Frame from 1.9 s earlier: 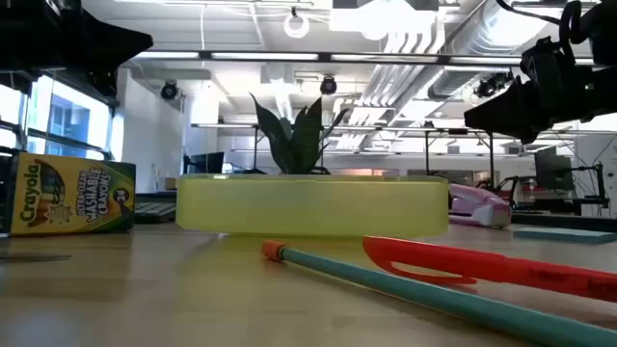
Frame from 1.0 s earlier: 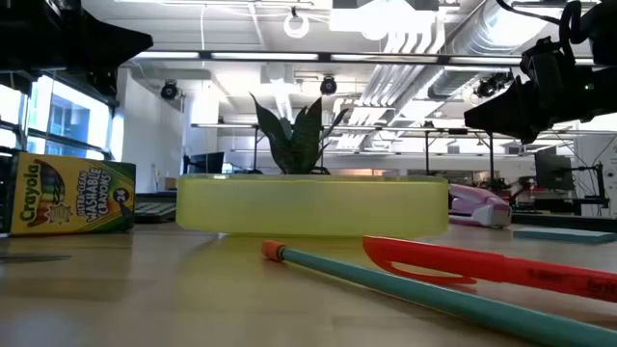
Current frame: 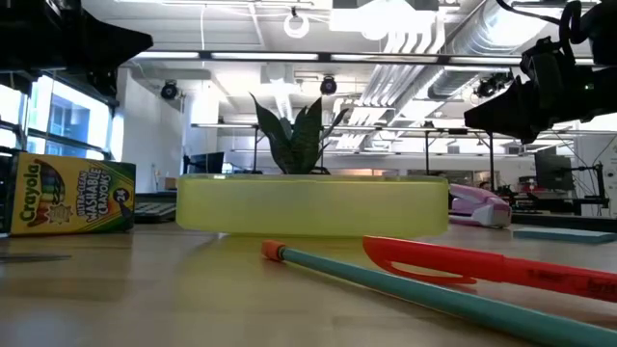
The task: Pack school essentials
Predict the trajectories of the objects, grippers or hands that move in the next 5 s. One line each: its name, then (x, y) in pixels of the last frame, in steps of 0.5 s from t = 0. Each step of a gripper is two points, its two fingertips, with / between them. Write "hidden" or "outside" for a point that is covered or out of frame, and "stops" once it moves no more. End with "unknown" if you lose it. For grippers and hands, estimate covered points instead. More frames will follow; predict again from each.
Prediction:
robot's right gripper: (464, 118)/(465, 124) (464, 118)/(465, 124) (464, 118)/(465, 124) (464, 118)/(465, 124) (464, 118)/(465, 124) (464, 118)/(465, 124) (464, 118)/(465, 124) (464, 117)/(466, 124) (466, 72)/(466, 84) (453, 60)/(451, 74) (490, 108)/(492, 119)

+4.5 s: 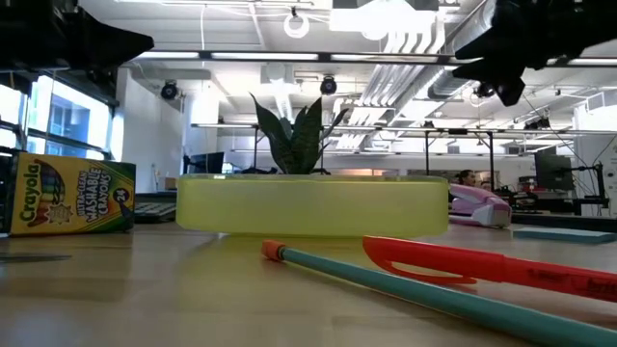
orange wooden pencil: hidden hidden hidden hidden hidden hidden hidden (500, 109) (363, 89) (340, 151) hidden
robot's right gripper: (453, 60)/(451, 74) (490, 108)/(492, 119) (580, 158)/(583, 164) outside outside outside outside (400, 47)/(400, 48) outside (282, 108)/(283, 108) (280, 117)/(282, 120)

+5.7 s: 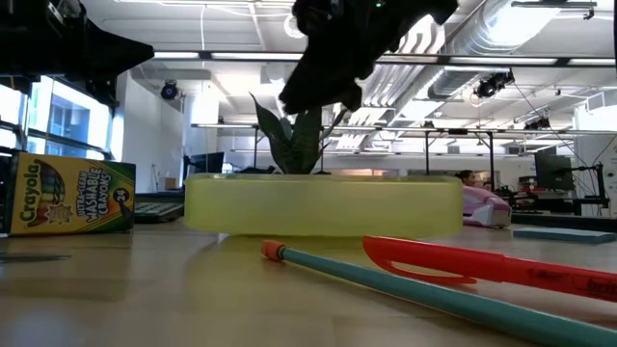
robot's left gripper: (152, 51)/(152, 51) (156, 65)/(151, 56) (155, 61)/(146, 41) (156, 5)/outside (170, 30)/(163, 9) (74, 85)/(50, 57) outside outside outside outside outside
robot's right gripper: (284, 102)/(288, 111) (336, 57)/(339, 62) (393, 90)/(396, 91) (415, 74)/(420, 77) (419, 74)/(424, 77) stops

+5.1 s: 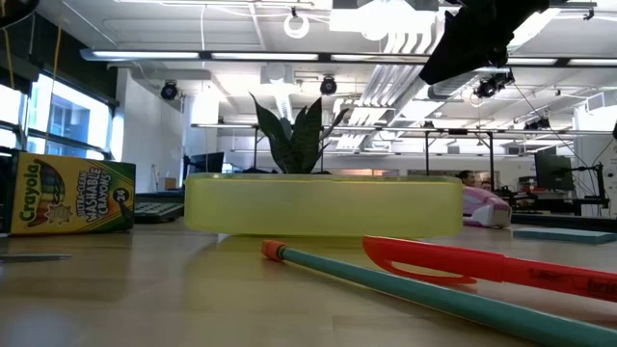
translucent yellow plastic tray: (324, 205) (324, 205) (324, 205) (324, 205) (324, 205) (324, 205) (324, 204) (324, 212) (325, 220) stops
green-handled scissors: (14, 257) (13, 252) (20, 222) (61, 130) (195, 86) (233, 138) (270, 190) (277, 210) (283, 231) stops
robot's left gripper: outside outside outside outside (196, 123)/(196, 122) (258, 143)/(259, 143) (257, 198)/(257, 198) (255, 201)/(258, 202) (266, 151)/(267, 148) (223, 61)/(223, 54) (162, 134)/(162, 132)
robot's right gripper: (421, 78)/(426, 82) (421, 78)/(426, 82) (421, 78)/(426, 82) (421, 78)/(426, 82) (421, 78)/(426, 82) (422, 79)/(426, 82) (422, 79)/(426, 82) (422, 79)/(426, 82) (420, 78)/(425, 83) (412, 50)/(414, 57) (399, 4)/(398, 16)

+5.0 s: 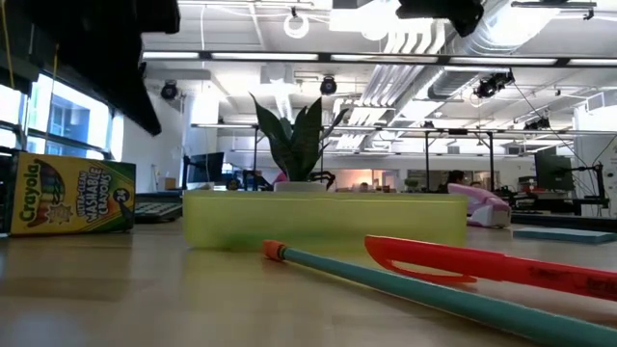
red capped pen: (496, 268) (496, 268) (496, 268) (496, 268) (496, 268) (496, 268) (498, 267) (493, 247) (439, 167) (360, 115) (347, 177)
robot's left gripper: (162, 134)/(162, 132) (166, 138)/(166, 136) (178, 145)/(178, 143) stops
robot's right gripper: (399, 4)/(398, 16) (395, 39)/(394, 52) (435, 53)/(434, 74) (449, 134)/(450, 147) (452, 206)/(454, 212) (455, 232)/(456, 236) (460, 279)/(462, 277) (464, 279)/(463, 279) (389, 152)/(388, 153) (319, 108)/(320, 108) (326, 171)/(326, 171)

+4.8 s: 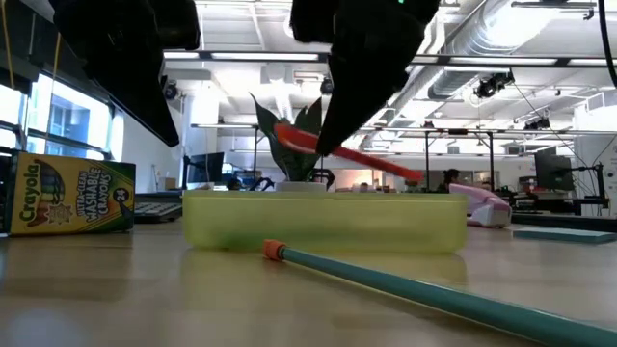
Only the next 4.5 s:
red capped pen: (347, 154) (347, 212) (351, 227) stops
robot's left gripper: (179, 145)/(178, 143) (179, 145)/(178, 143) (182, 144)/(179, 143) (228, 111)/(225, 109) (251, 26)/(228, 18) (280, 37)/(254, 32) (306, 171)/(268, 183) (309, 199)/(272, 216) (309, 249)/(278, 275) (289, 268)/(265, 284)
robot's right gripper: (322, 155)/(322, 155) (325, 173)/(328, 173) (335, 116)/(339, 119) (360, 31)/(363, 42) (381, 34)/(383, 45) (380, 37)/(383, 47) (383, 39)/(386, 49) stops

